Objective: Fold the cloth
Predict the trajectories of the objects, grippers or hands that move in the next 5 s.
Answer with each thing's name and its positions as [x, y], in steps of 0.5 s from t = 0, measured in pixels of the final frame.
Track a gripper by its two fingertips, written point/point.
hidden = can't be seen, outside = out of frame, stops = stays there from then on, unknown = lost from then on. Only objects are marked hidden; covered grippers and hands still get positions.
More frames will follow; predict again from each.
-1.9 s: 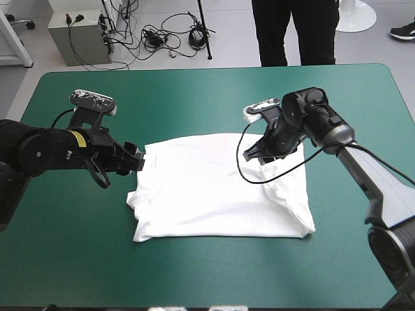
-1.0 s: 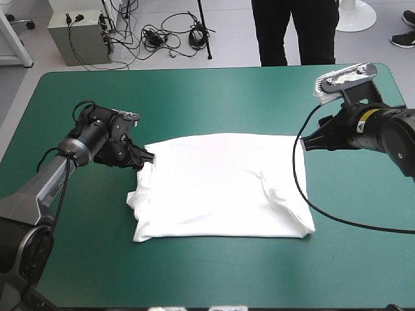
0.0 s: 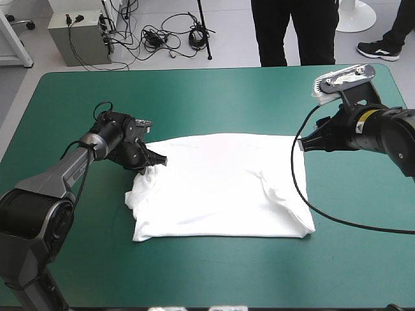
left gripper: [143, 174]/[147, 170] [170, 175]/[174, 172] [187, 175]/[191, 171] [179, 171]/[183, 161] [162, 186]/[169, 167] [146, 238]/[154, 216] [156, 235]/[161, 225] [159, 232]/[163, 227] [160, 231]/[163, 227] [160, 231]/[163, 227] [156, 232]/[159, 228]
right gripper: [311, 150]/[318, 122] [311, 150]/[319, 122] [314, 151]/[321, 123] [324, 153]/[332, 125] [333, 175]/[342, 147] [333, 232]/[342, 208] [327, 235]/[335, 212] [314, 237]/[317, 215] [301, 236]/[300, 218] [297, 232]/[296, 224] [301, 234]/[300, 228]

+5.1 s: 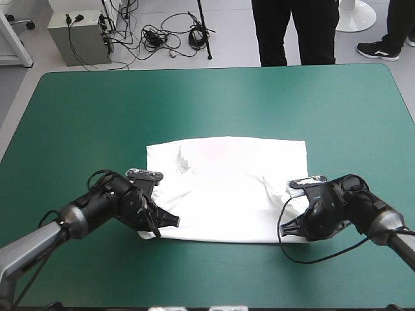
white cloth: [227, 190] [225, 181] [224, 170] [224, 161] stops
left gripper: [156, 232]/[159, 228] [152, 208]/[155, 204] [149, 175]/[152, 171] [157, 150]/[160, 147] [165, 154]/[166, 149] [170, 154]/[164, 141] [191, 155]/[190, 148] [211, 158]/[214, 154] [223, 164]/[226, 160] [229, 167]/[232, 163] [229, 167]/[232, 163]
right gripper: [302, 234]/[301, 229] [301, 207]/[300, 201] [296, 175]/[295, 170] [296, 153]/[296, 149] [292, 160]/[292, 154] [303, 154]/[303, 138] [318, 145]/[321, 130] [327, 142]/[332, 127] [305, 162]/[311, 145] [290, 169]/[296, 153] [285, 170]/[289, 161]

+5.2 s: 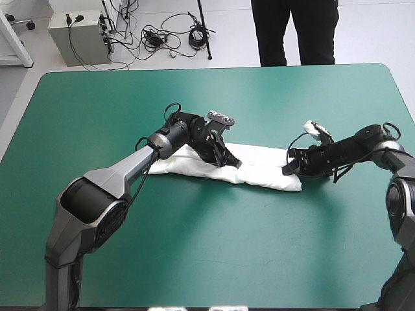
white cloth: [222, 163] [222, 156] [222, 152] [209, 148] [199, 147] [195, 150] [190, 152] [189, 153] [190, 154] [191, 156] [230, 158]
left gripper: [229, 167]/[232, 163] [229, 167]/[232, 163] [221, 159]/[224, 155] [174, 133]/[173, 115] [143, 127]/[141, 99] [129, 133]/[126, 100] [115, 140]/[112, 102] stops
right gripper: [284, 173]/[287, 168] [284, 151]/[287, 145] [283, 139]/[285, 134] [250, 130]/[252, 124] [239, 125]/[240, 117] [245, 124]/[244, 113] [251, 122]/[249, 108] [234, 139]/[237, 123] [222, 153]/[228, 139] [224, 158]/[228, 149] [264, 162]/[266, 157]

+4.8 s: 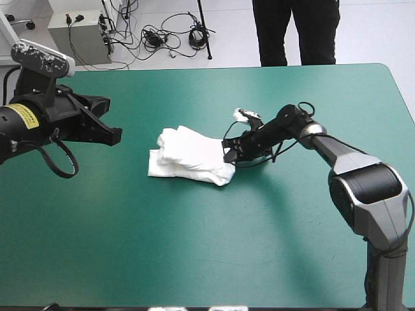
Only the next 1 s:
white cloth: [193, 157] [310, 163] [357, 181]
right gripper: [225, 161]/[228, 155] [346, 171]/[347, 166] [394, 199]/[396, 194]

